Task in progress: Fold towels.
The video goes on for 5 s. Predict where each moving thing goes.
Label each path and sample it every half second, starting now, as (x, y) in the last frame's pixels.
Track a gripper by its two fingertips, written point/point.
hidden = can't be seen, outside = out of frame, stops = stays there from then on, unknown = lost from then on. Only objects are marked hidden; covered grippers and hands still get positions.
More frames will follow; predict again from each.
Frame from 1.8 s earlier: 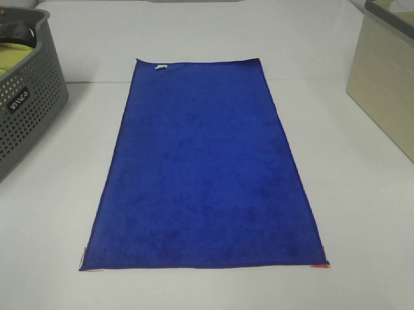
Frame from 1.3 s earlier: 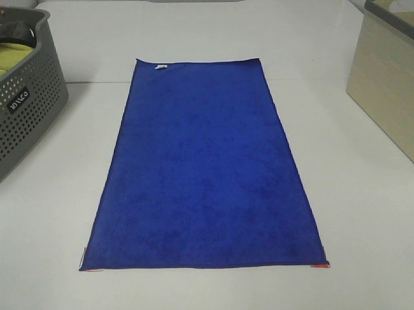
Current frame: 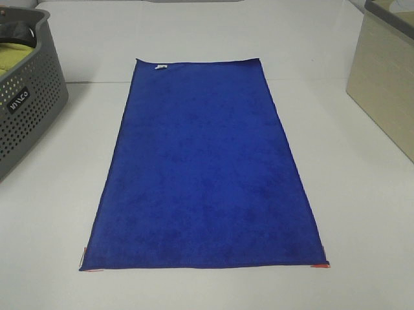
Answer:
left gripper: outside outside outside outside outside outside outside (72, 193)/(34, 218) (92, 214)/(57, 237) (112, 219)/(77, 240) (130, 216)/(98, 234)
right gripper: outside outside outside outside outside outside outside (362, 196)/(403, 210) (332, 216)/(370, 229) (303, 220)/(335, 237) (279, 225)/(308, 241)

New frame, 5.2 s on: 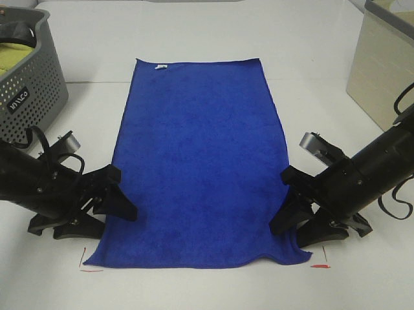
blue towel: (201, 165) (201, 166) (202, 181) (199, 187) (200, 156) (199, 138) (199, 121) stops
left gripper: (136, 214)/(106, 232) (121, 236)/(116, 241) (94, 254)/(90, 260) (82, 257)/(79, 264) (101, 185)/(98, 190) (119, 127)/(116, 131) (137, 69)/(134, 72) (140, 62)/(136, 68) (142, 56)/(138, 64) (144, 61)/(133, 72) (139, 106)/(103, 121)
right gripper: (272, 229)/(299, 243) (286, 239)/(290, 243) (314, 273)/(319, 278) (324, 270)/(328, 276) (308, 182)/(311, 187) (288, 127)/(292, 130) (268, 71)/(272, 73) (263, 72)/(277, 75) (258, 73)/(281, 77) (255, 76)/(286, 81) (264, 93)/(295, 100)

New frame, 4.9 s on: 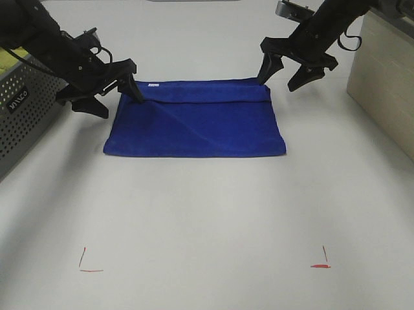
blue towel: (196, 119) (196, 119) (196, 119) (197, 119) (199, 123) (203, 137) (205, 161) (202, 130) (197, 127) stops
left gripper: (142, 101)/(107, 116) (131, 120)/(93, 134) (134, 130)/(97, 143) (139, 135)/(115, 139) (136, 143)/(125, 143) (132, 157)/(128, 156) (120, 187)/(116, 186) (127, 119)/(123, 119) (135, 107)/(131, 108) (143, 98)/(121, 103) (141, 97)/(103, 105)
right gripper: (260, 83)/(290, 89) (273, 120)/(306, 129) (268, 129)/(300, 139) (265, 137)/(287, 139) (271, 144)/(281, 144) (284, 164)/(288, 164) (302, 189)/(307, 190) (288, 118)/(292, 119) (276, 120)/(279, 120) (269, 126)/(290, 129) (272, 114)/(306, 120)

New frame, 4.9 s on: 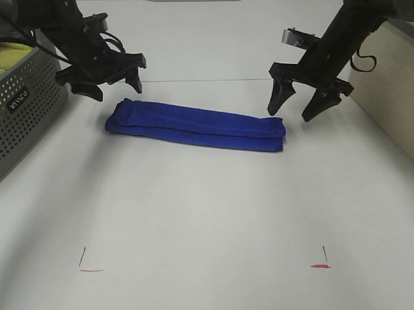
blue towel: (195, 127) (195, 128) (194, 129) (177, 126) (187, 126) (202, 127) (207, 127) stops
left gripper: (140, 92)/(101, 100) (144, 111)/(107, 119) (136, 118)/(126, 119) (116, 97)/(110, 97) (161, 92)/(156, 93) (215, 87)/(204, 95) (218, 56)/(196, 76) (181, 19)/(158, 37) (167, 12)/(144, 27) (154, 4)/(129, 17) (146, 0)/(120, 10)
right gripper: (271, 114)/(305, 119) (274, 116)/(309, 122) (274, 117)/(309, 122) (274, 117)/(309, 122) (274, 117)/(309, 122) (274, 117)/(309, 122) (256, 99)/(289, 109) (229, 69)/(259, 88) (236, 72)/(266, 90) (243, 74)/(273, 91) (269, 54)/(305, 67)

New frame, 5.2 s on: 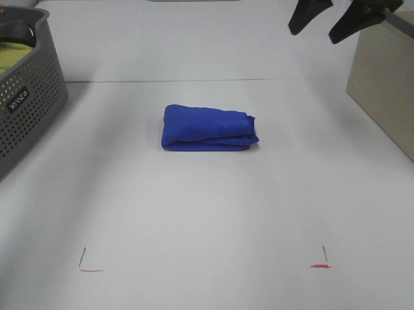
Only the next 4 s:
right gripper: (292, 32)/(332, 41) (388, 52)/(413, 58) outside outside outside outside outside outside outside

